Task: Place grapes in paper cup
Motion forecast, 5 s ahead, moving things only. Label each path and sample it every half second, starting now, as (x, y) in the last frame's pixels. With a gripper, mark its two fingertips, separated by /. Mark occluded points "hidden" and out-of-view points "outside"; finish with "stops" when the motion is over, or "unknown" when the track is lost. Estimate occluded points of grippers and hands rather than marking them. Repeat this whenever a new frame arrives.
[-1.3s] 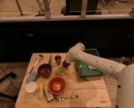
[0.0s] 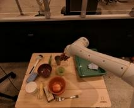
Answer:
bunch of dark grapes: (65, 57) (63, 58) (62, 59) (61, 60) (60, 61) (58, 62) (57, 63) (56, 64) (54, 65) (51, 67) (49, 69)
robot's right gripper: (65, 54)/(65, 53) (66, 52)/(65, 51) (65, 51)/(65, 50) (65, 53)/(64, 52) (64, 55)/(64, 54) (63, 57)/(62, 56) (60, 58)/(60, 58) (58, 60)/(57, 59) (55, 62)/(55, 61) (51, 64)/(51, 63) (47, 65)/(47, 64)

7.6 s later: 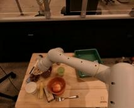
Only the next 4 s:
bunch of dark grapes: (35, 78) (33, 78) (33, 78) (32, 77) (30, 76) (27, 80) (28, 84) (29, 85) (30, 85)
robot's right gripper: (34, 73)/(33, 73) (33, 75)/(32, 74) (33, 75)/(32, 74) (32, 73)/(31, 72) (28, 72)/(27, 71) (25, 75)/(24, 74) (26, 79)/(25, 79) (28, 81)/(27, 80) (30, 82)/(27, 80)

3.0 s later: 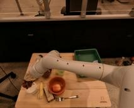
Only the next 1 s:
bunch of dark grapes: (28, 84) (29, 85) (30, 85)
robot's right gripper: (26, 79)/(25, 79) (28, 81)/(27, 80) (30, 82)/(27, 80)

